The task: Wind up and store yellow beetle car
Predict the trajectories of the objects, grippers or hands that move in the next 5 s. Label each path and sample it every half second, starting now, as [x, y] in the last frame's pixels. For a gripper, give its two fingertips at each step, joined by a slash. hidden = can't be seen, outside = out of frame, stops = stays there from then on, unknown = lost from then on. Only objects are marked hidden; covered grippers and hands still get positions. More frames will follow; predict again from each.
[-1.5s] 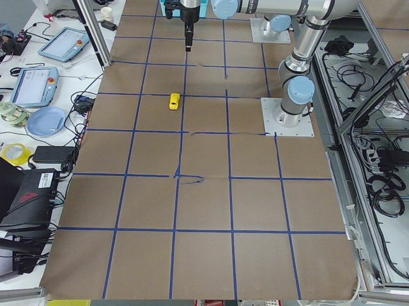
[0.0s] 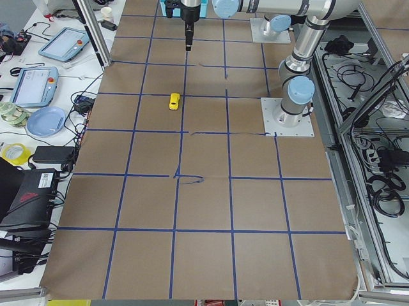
robot's left gripper: [188, 51]/[188, 38] [189, 51]/[189, 38] [189, 52]/[189, 39] [189, 52]/[189, 40] [188, 53]/[189, 40] [185, 63]/[193, 52] [177, 74]/[192, 67] [172, 86]/[189, 83] [169, 92]/[185, 92] [166, 95]/[182, 96] [168, 99]/[183, 99]

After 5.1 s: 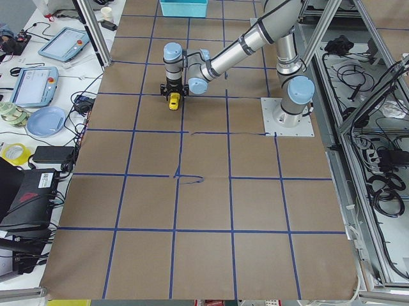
yellow beetle toy car: [174, 101] [174, 101] [174, 101] [174, 101] [174, 103] [174, 105] [174, 110] [173, 115] [173, 119] [172, 122] [172, 125]
robot's left gripper: [168, 100]/[183, 100] [168, 102]/[181, 101] [169, 101]/[182, 100] [171, 101]/[181, 101] [172, 103]/[179, 103] [172, 105]/[179, 106] [171, 109]/[179, 109] [170, 115]/[178, 115] [170, 119]/[178, 119] [169, 122]/[177, 122] [169, 124]/[177, 125]

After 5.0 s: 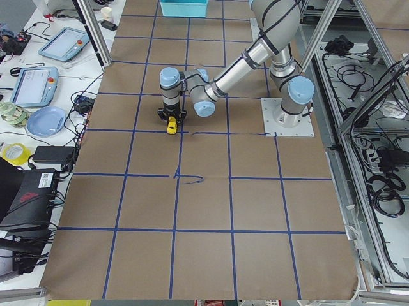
yellow beetle toy car: [172, 125] [174, 120] [175, 116] [176, 112] [176, 112] [176, 112] [176, 113] [176, 113] [176, 118] [176, 123] [176, 126]
robot's left gripper: [169, 124]/[177, 125] [169, 126]/[177, 126] [164, 124]/[181, 125] [164, 123]/[181, 124] [165, 111]/[181, 112] [168, 108]/[184, 108] [171, 112]/[185, 112] [173, 113]/[182, 114] [173, 119]/[181, 119] [173, 124]/[181, 125] [173, 129]/[181, 129]

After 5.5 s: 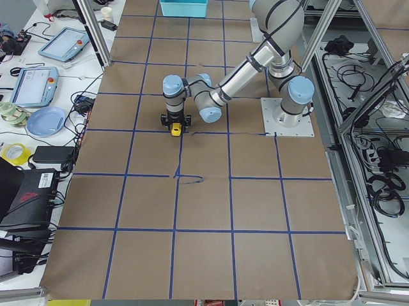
yellow beetle toy car: [176, 128] hidden hidden hidden hidden [190, 50] stops
robot's left gripper: [171, 130]/[184, 130] [168, 128]/[185, 129] [166, 124]/[183, 124] [162, 94]/[179, 92] [162, 63]/[176, 57] [168, 54]/[176, 44] [178, 47]/[182, 36] [183, 45]/[186, 34] stops
robot's right gripper: outside outside outside outside outside [196, 2]/outside [196, 14]/[185, 8] [194, 35]/[181, 30] [196, 46]/[184, 41] [196, 50]/[184, 46] [196, 52]/[185, 48]

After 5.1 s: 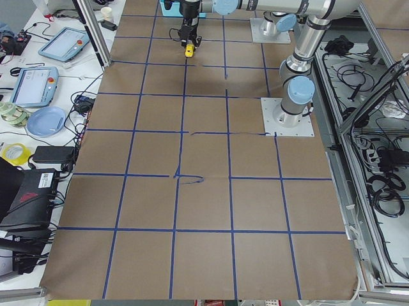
yellow beetle toy car: [190, 50] [182, 40] hidden hidden hidden hidden hidden hidden hidden hidden hidden
robot's right gripper: [195, 52]/[186, 49] [190, 47]/[184, 45] [181, 13]/[175, 11] outside outside outside outside [183, 4]/[177, 4] outside outside outside

